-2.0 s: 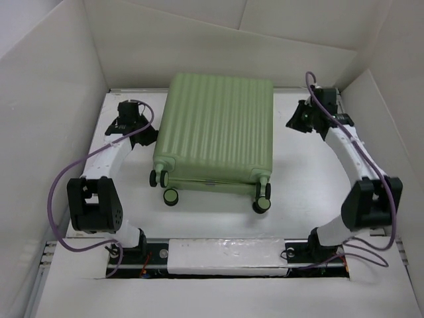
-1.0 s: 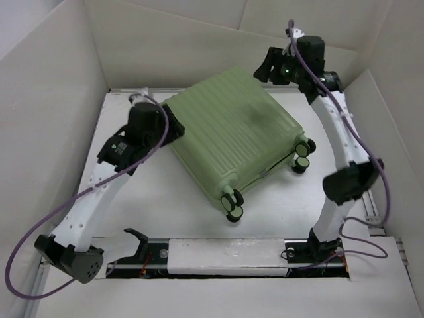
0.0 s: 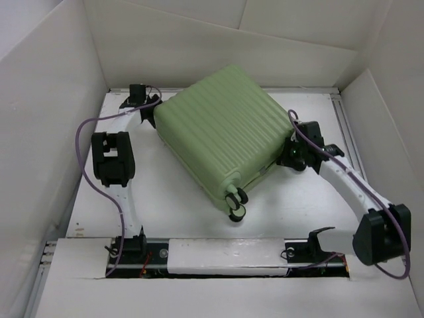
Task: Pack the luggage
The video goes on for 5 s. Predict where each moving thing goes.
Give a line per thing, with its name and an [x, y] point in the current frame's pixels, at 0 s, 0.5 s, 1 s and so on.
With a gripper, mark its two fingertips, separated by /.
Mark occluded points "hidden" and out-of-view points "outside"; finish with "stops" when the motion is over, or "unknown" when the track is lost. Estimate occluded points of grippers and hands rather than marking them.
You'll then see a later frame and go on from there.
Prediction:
green hard-shell suitcase: [227, 135] [220, 131] [221, 134] [225, 130] [230, 123] stops
robot's left gripper: [169, 123]/[175, 116] [160, 164]/[169, 159] [161, 151]/[164, 149] [178, 162]/[181, 161] [172, 155]/[178, 151] [178, 158]/[186, 153] [181, 155]/[185, 153] [182, 154]/[185, 151] [185, 162]/[188, 160] stops
robot's right gripper: [276, 162]/[276, 162] [266, 104]/[271, 105] [285, 115]/[285, 115] [263, 173]/[263, 173] [255, 165]/[259, 164] [239, 179]/[244, 176] [232, 176]/[237, 173] [222, 181]/[229, 176] [233, 182]/[239, 179] [245, 185]/[255, 181] [241, 187]/[249, 181]

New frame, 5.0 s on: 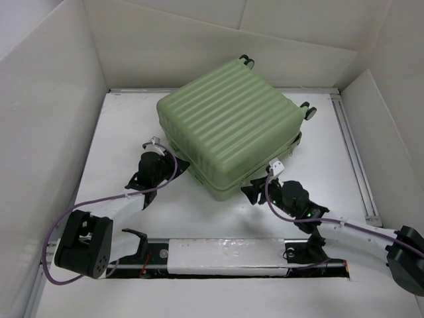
green hard-shell suitcase: [230, 125] [230, 126] [229, 127] [238, 130] [246, 135] [246, 137] [240, 135] [221, 129] [217, 129] stops
robot's left gripper: [185, 165]/[188, 163] [185, 166]/[188, 164] [185, 168]/[188, 166] [193, 169]/[197, 167] [197, 174]/[201, 172] [200, 177]/[204, 176] [202, 179]/[206, 178] [230, 198]/[232, 199] [214, 185]/[219, 185] [178, 122]/[196, 111] [130, 108]/[135, 101]
robot's right gripper: [241, 187]/[250, 181] [240, 184]/[244, 181] [236, 190]/[236, 190] [220, 207]/[220, 207] [198, 212]/[211, 205] [269, 180]/[269, 180] [289, 165]/[289, 165] [271, 138]/[276, 138] [265, 175]/[266, 175] [260, 186]/[260, 186] [266, 179]/[266, 179]

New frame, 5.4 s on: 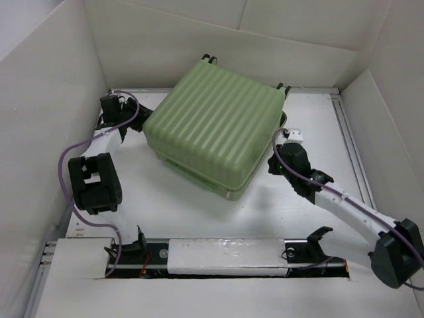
green hard-shell suitcase: [217, 129] [219, 132] [222, 138] [221, 140] [209, 140] [199, 140] [199, 141] [208, 141] [212, 140] stops
robot's left gripper: [152, 120]/[156, 113] [158, 126]/[160, 120] [162, 142]/[165, 136] [158, 142]/[161, 138] [171, 124]/[174, 121] [149, 127]/[154, 122] [122, 140]/[124, 135] [148, 145]/[151, 142] [152, 133]/[154, 129] [154, 132]/[156, 128] [145, 134]/[154, 124]
robot's right gripper: [270, 160]/[270, 160] [269, 150]/[269, 150] [272, 145]/[272, 145] [271, 146]/[271, 146] [266, 148]/[266, 148] [250, 157]/[250, 157] [261, 151]/[262, 151] [259, 160]/[259, 160] [264, 153]/[264, 153] [265, 154]/[266, 153] [277, 150]/[284, 149]

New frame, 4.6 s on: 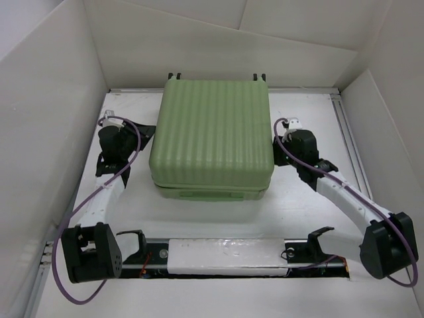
green hard-shell suitcase: [213, 140] [213, 140] [213, 140] [215, 135] [217, 127] stops
robot's left gripper: [154, 131]/[156, 127] [141, 131]/[151, 121] [148, 156]/[152, 154] [151, 160]/[155, 157] [159, 171]/[165, 167] [145, 143]/[155, 141] [140, 104]/[152, 100] [176, 111]/[187, 109] [178, 120]/[190, 117] [209, 169]/[219, 169] [196, 190]/[212, 186]
robot's right gripper: [265, 154]/[270, 153] [286, 152]/[292, 152] [267, 184]/[267, 184] [256, 187]/[258, 187] [265, 161]/[272, 159] [271, 175]/[278, 174] [269, 167]/[275, 166] stops

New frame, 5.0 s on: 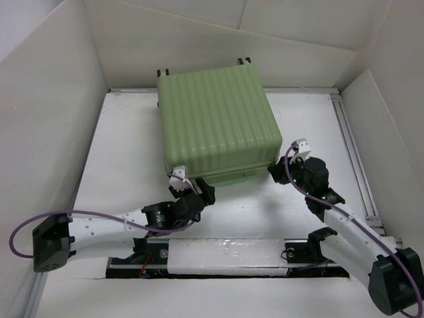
green hard-shell suitcase: [217, 127] [218, 123] [223, 121] [230, 120] [233, 123] stops
robot's left gripper: [196, 190]/[212, 186] [196, 180]/[209, 175] [200, 176]/[211, 171] [207, 175]/[219, 171] [208, 185]/[215, 184] [216, 189]/[223, 188] [212, 185]/[222, 184] [218, 180]/[225, 180] [221, 179]/[223, 179] [214, 178]/[216, 178] [200, 182]/[202, 181]
robot's right gripper: [267, 167]/[273, 166] [267, 166]/[268, 166] [269, 166]/[270, 166] [242, 172]/[243, 172] [213, 183]/[214, 183] [236, 194]/[246, 192] [239, 195]/[252, 193] [235, 190]/[247, 189] [239, 185]/[253, 188] [239, 180]/[252, 185] [259, 170]/[269, 177]

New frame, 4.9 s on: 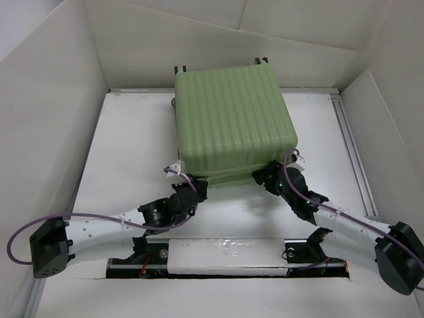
green hard-shell suitcase: [233, 125] [232, 122] [233, 121] [233, 121] [233, 121] [233, 121] [233, 121] [238, 119] stops
robot's left gripper: [204, 181]/[205, 181] [176, 185]/[177, 184] [175, 163]/[189, 156] [162, 88]/[177, 77] [155, 80]/[165, 63] [173, 80]/[177, 65] [173, 80]/[173, 66] [183, 72]/[188, 58] [184, 69]/[184, 68] [176, 89]/[176, 88] [182, 130]/[183, 129]
robot's right gripper: [255, 172]/[265, 179] [284, 160]/[294, 168] [297, 148]/[310, 155] [301, 156]/[301, 156] [291, 165]/[297, 166] [284, 166]/[295, 169] [284, 164]/[296, 167] [282, 166]/[295, 170] [283, 162]/[296, 166] [307, 152]/[312, 154] [296, 107]/[301, 109]

